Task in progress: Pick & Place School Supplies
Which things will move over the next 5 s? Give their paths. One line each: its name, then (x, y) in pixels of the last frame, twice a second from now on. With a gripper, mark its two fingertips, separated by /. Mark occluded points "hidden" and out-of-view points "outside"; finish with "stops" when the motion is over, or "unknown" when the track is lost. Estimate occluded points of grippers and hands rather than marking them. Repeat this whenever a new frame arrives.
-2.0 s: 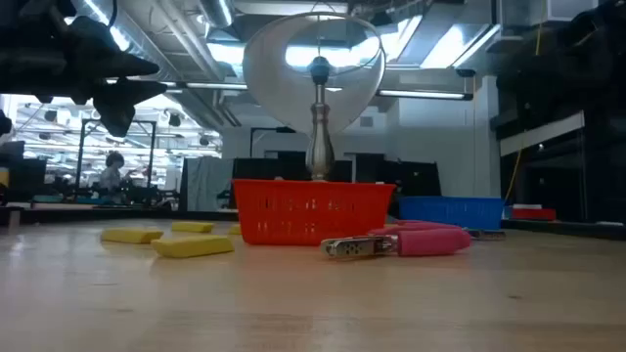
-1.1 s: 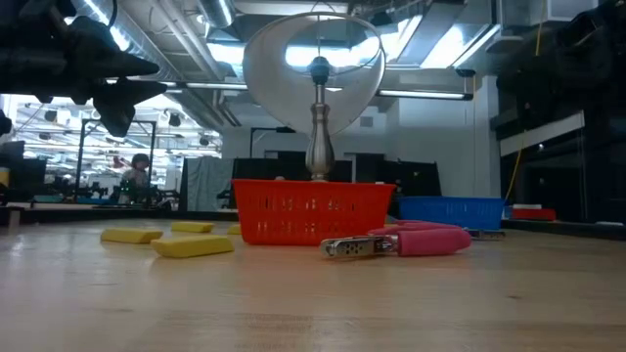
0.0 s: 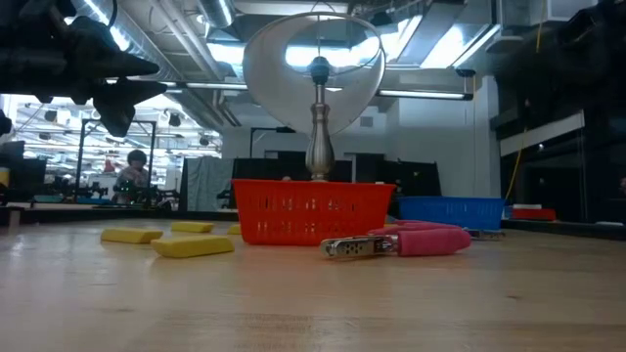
robot's left gripper: (166, 86)/(158, 69) (166, 86)/(158, 69) (170, 86)/(164, 70) (151, 13)/outside outside outside (198, 94)/(211, 85) (228, 158)/(263, 150) (256, 186)/(283, 181) (261, 206)/(290, 203) (254, 226)/(284, 227)
robot's right gripper: (514, 59)/(495, 77) (487, 67)/(483, 95) (493, 47)/(486, 76) outside/(509, 1) outside outside outside outside outside stops

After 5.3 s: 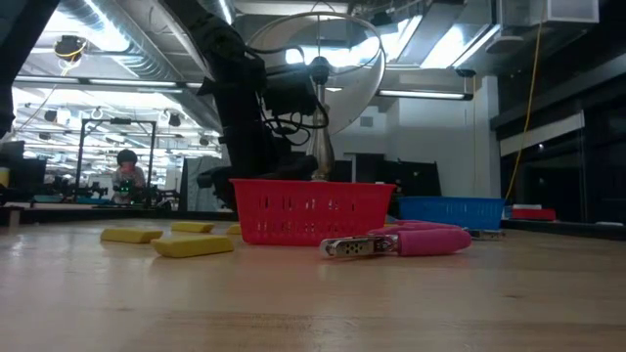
yellow and red scissors: hidden hidden hidden hidden hidden (299, 131) (310, 193) (311, 231) stops
robot's left gripper: (254, 227)/(284, 227) (255, 228)/(279, 227) (263, 225)/(281, 224) (254, 192)/(269, 191) (230, 127)/(241, 120) (288, 152)/(295, 143) (300, 162)/(305, 158) (329, 136)/(346, 123) (358, 146)/(385, 139) (361, 183)/(395, 178) (352, 195)/(385, 186)

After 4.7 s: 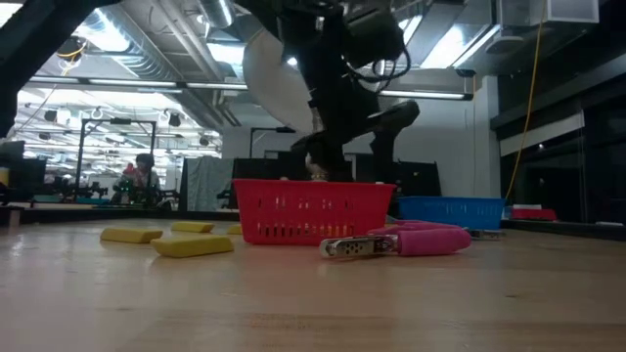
robot's left gripper: (355, 189)/(389, 182) (352, 193)/(384, 182) (296, 81)/(318, 67) (242, 33)/(264, 15) (165, 34)/(186, 27) (129, 31)/(149, 20) (128, 32)/(148, 21) (127, 32)/(145, 21) (122, 29)/(140, 18) stops
robot's right gripper: outside outside outside outside/(390, 3) (403, 130)/(373, 121) (393, 185)/(370, 181) (384, 209)/(362, 204) (396, 219)/(372, 215) (402, 227)/(376, 221) (397, 232)/(375, 227) (393, 232)/(378, 227)

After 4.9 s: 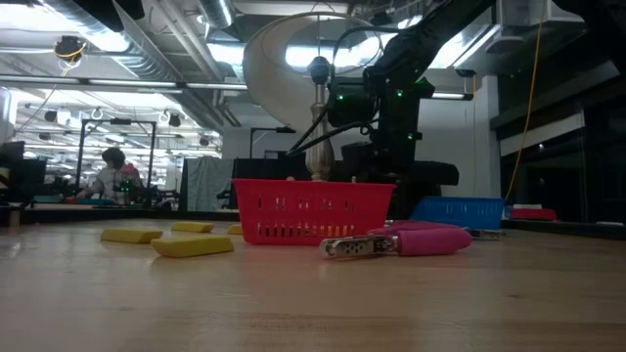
pink and orange scissors: hidden hidden (325, 141) (315, 151) hidden hidden hidden hidden hidden hidden hidden
robot's right gripper: (394, 232)/(378, 226) (373, 207)/(362, 203) (329, 148)/(319, 150) (300, 143)/(297, 146) (363, 170)/(357, 168) (402, 194)/(383, 196) (373, 206)/(362, 206) (380, 226)/(369, 222) (382, 238)/(373, 232) (378, 236)/(372, 231) (376, 234)/(373, 230)

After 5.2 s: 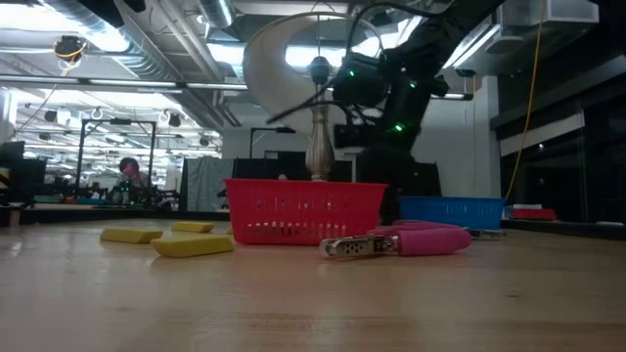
orange and green scissors: hidden (312, 170) (304, 157) hidden hidden hidden hidden hidden hidden hidden hidden
pink-handled hole punch: (446, 231) (446, 231) (446, 231) (446, 231) (446, 231) (446, 231) (440, 197) (430, 141) (442, 170) (454, 184) hidden
robot's left gripper: (120, 25)/(140, 11) (123, 25)/(142, 11) (125, 23)/(142, 10) (134, 19)/(153, 5) (142, 17)/(161, 3) (135, 21)/(155, 7) (132, 22)/(151, 9) (139, 22)/(159, 10) (145, 24)/(166, 12) stops
robot's right gripper: (360, 219)/(361, 216) (324, 168)/(327, 175) (323, 168)/(328, 173) (397, 168)/(395, 174) (451, 191)/(435, 194) (434, 228)/(420, 227) (424, 239)/(423, 239) (398, 139)/(399, 140) (417, 172)/(419, 172) (428, 187)/(432, 187) (415, 164)/(424, 170)

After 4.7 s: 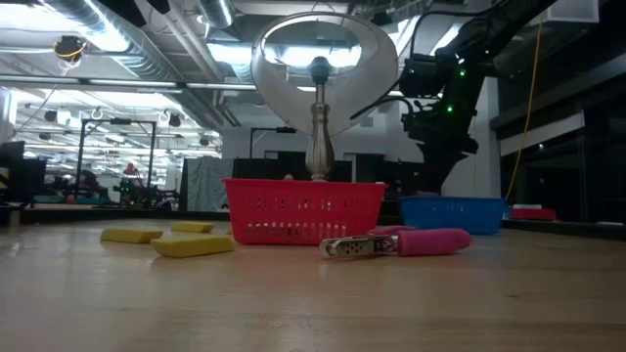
pink-handled hole punch: (398, 242) (398, 242) (403, 241) (407, 240) (427, 217) (486, 144) (465, 166) (456, 175) (455, 193) (456, 204) (456, 204)
robot's left gripper: (143, 26)/(165, 13) (142, 26)/(164, 14) (138, 22)/(156, 11) (116, 17)/(129, 3) (112, 17)/(127, 1) (129, 13)/outside (144, 19)/(165, 4) (154, 21)/(177, 4) (158, 20)/(181, 3) (139, 41)/(152, 32) (89, 144)/(51, 147)
robot's right gripper: (425, 187)/(435, 187) (437, 119)/(432, 137) (480, 132)/(446, 151) (463, 236)/(431, 234) (492, 254)/(486, 253) (501, 146)/(500, 146) (486, 170)/(487, 170) (471, 182)/(472, 182) (472, 185)/(475, 185) (437, 121)/(438, 138) (421, 54)/(423, 75)

